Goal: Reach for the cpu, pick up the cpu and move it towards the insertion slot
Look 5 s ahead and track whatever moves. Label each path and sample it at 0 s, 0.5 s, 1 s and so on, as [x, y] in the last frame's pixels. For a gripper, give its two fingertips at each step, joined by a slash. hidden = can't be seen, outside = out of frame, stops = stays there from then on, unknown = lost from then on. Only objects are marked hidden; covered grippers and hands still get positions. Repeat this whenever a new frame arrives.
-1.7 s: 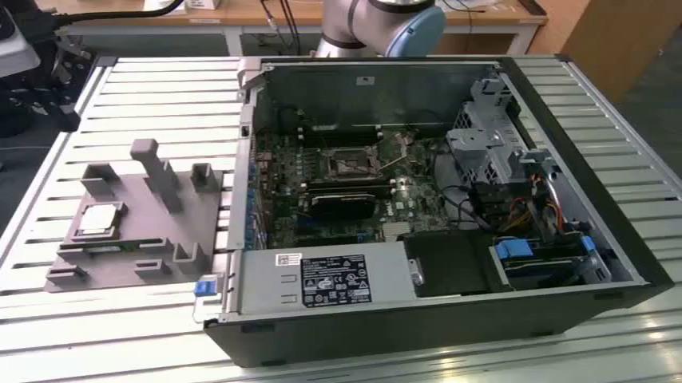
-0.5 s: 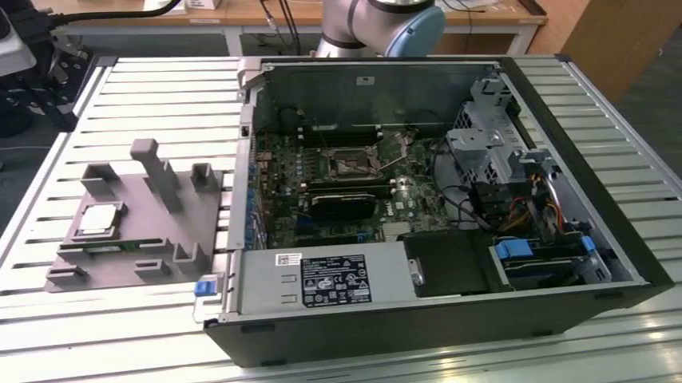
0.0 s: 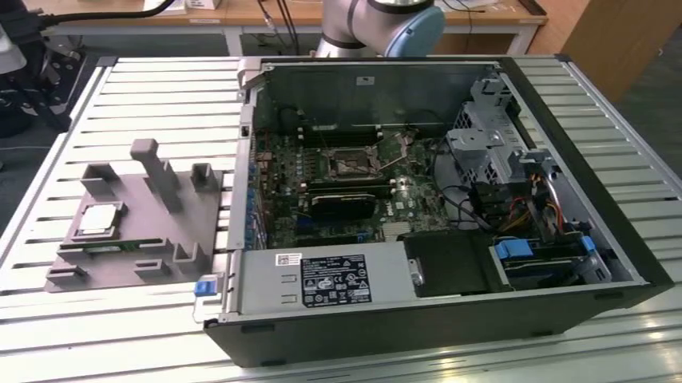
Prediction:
black two-finger gripper: [4, 129]/[66, 130] [1, 133]/[62, 133] [1, 136]/[62, 136] [2, 140]/[63, 138] [13, 145]/[72, 143] [24, 150]/[82, 148] [30, 155]/[86, 152] [34, 161]/[88, 158] [36, 165]/[89, 163] [37, 168]/[91, 166] [39, 171]/[93, 168]

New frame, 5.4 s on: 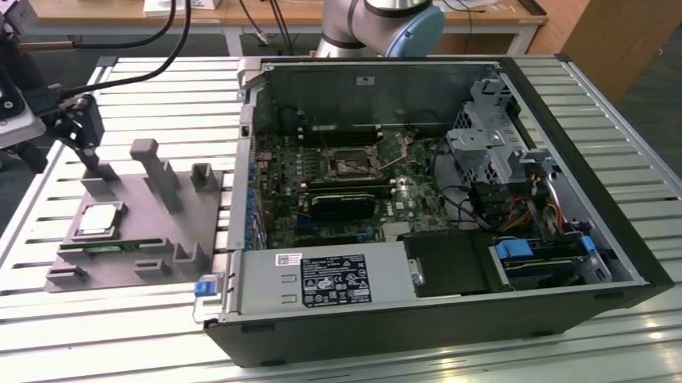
black two-finger gripper: [41, 172]/[94, 169] [42, 174]/[95, 170] [43, 176]/[96, 172] [44, 177]/[97, 174] [45, 178]/[98, 175] [47, 180]/[99, 177] [48, 182]/[100, 179] [50, 184]/[102, 181] [52, 187]/[104, 184] [54, 189]/[106, 186] [56, 191]/[107, 188]

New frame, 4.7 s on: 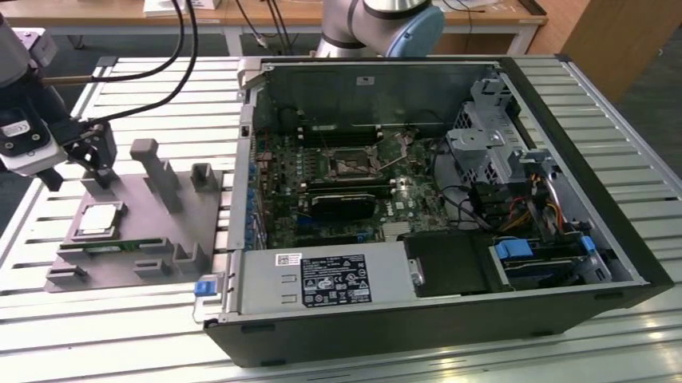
black two-finger gripper: [55, 190]/[107, 187] [57, 192]/[107, 189] [58, 194]/[108, 191] [60, 197]/[110, 194] [62, 200]/[111, 197] [62, 204]/[110, 200] [63, 207]/[110, 204] [64, 210]/[111, 207] [65, 214]/[112, 211] [66, 217]/[113, 214] [67, 220]/[114, 217]

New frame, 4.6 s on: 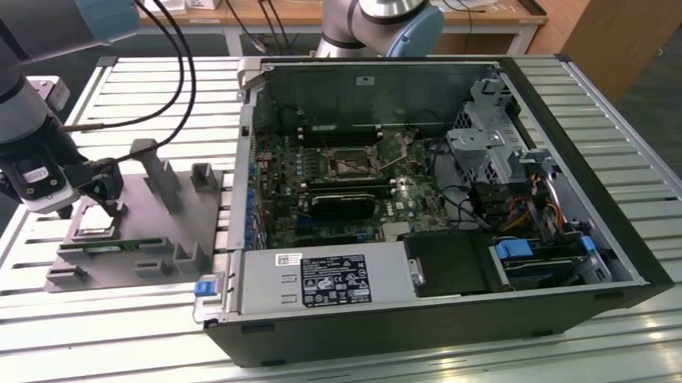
black two-finger gripper: [66, 218]/[113, 215] [68, 220]/[114, 217] [70, 222]/[115, 219] [71, 224]/[116, 221] [73, 226]/[116, 223] [76, 226]/[116, 223] [78, 226]/[115, 224] [78, 226]/[115, 223] [77, 224]/[114, 221] stops

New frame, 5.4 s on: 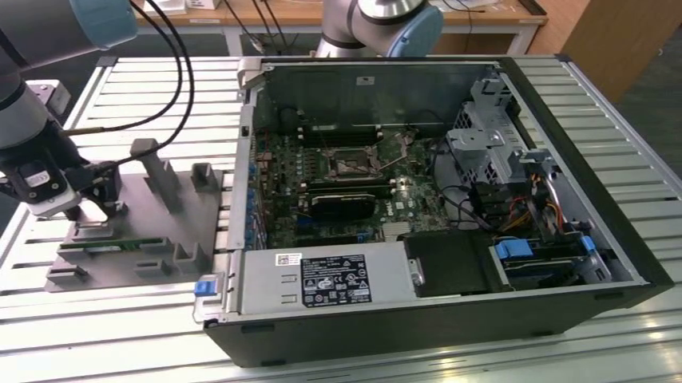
silver square CPU: [93, 212] [92, 211] [91, 210] [90, 209] [88, 207] [86, 204] [85, 202] [83, 200] [81, 198] stops
black two-finger gripper: [75, 219]/[112, 216] [74, 218]/[111, 215] [73, 218]/[110, 214] [72, 217]/[109, 213] [70, 214]/[107, 212] [68, 212]/[106, 210] [65, 210]/[104, 208] [64, 208]/[102, 206] [62, 207]/[101, 204] stops

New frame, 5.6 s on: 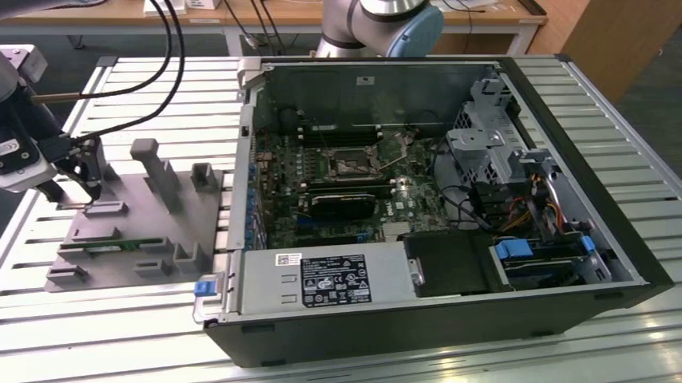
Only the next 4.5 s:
silver square CPU: [76, 193] [74, 191] [72, 189] [71, 188] [70, 186] [68, 184] [67, 182] [64, 179] [61, 175] [60, 172]
black two-finger gripper: [56, 201]/[96, 198] [55, 200]/[95, 197] [53, 199]/[93, 195] [51, 197]/[92, 194] [50, 195]/[90, 192] [48, 193]/[89, 190] [46, 191]/[87, 187] [43, 188]/[85, 184] [40, 184]/[83, 181] [38, 182]/[81, 179]

